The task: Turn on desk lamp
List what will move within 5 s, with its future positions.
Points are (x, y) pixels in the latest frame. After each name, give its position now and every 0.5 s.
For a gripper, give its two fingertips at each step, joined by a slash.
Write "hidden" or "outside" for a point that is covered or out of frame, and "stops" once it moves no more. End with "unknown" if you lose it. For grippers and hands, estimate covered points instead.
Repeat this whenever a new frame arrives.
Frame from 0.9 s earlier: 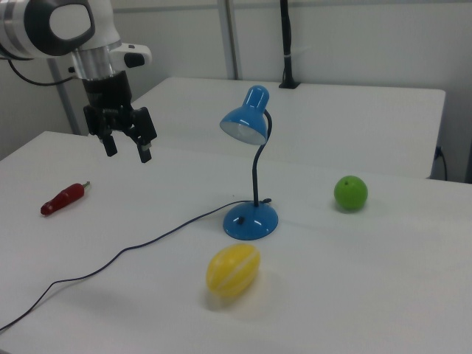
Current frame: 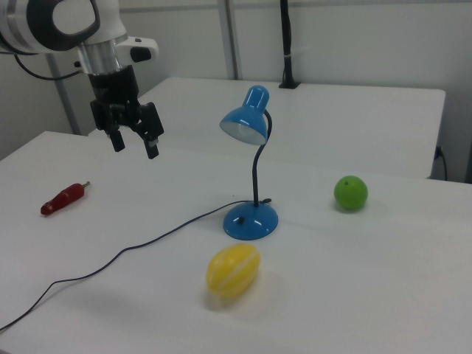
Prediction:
black robot gripper: (119, 150)/(153, 157) (122, 153)/(151, 159) (125, 156)/(150, 161) (128, 159)/(148, 164) (144, 161)/(156, 162) (160, 162)/(165, 161) (187, 186)/(191, 184) (208, 202)/(212, 200) (226, 213)/(230, 211) (236, 218)/(240, 216) (240, 219)/(244, 217)

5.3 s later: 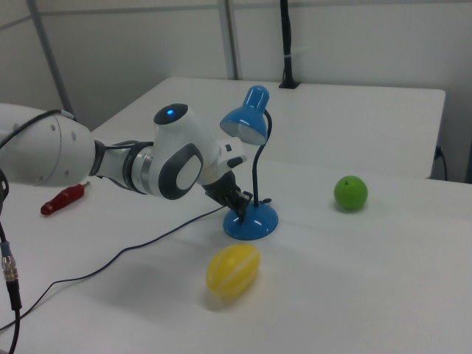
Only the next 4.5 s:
black robot gripper: (240, 219)/(244, 217) (241, 219)/(245, 217) (242, 220)/(246, 217) (242, 220)/(246, 218) (235, 219)/(238, 217) (221, 216)/(225, 214) (166, 194)/(170, 193) (132, 177)/(143, 177) (120, 165)/(144, 168) (108, 153)/(144, 158)

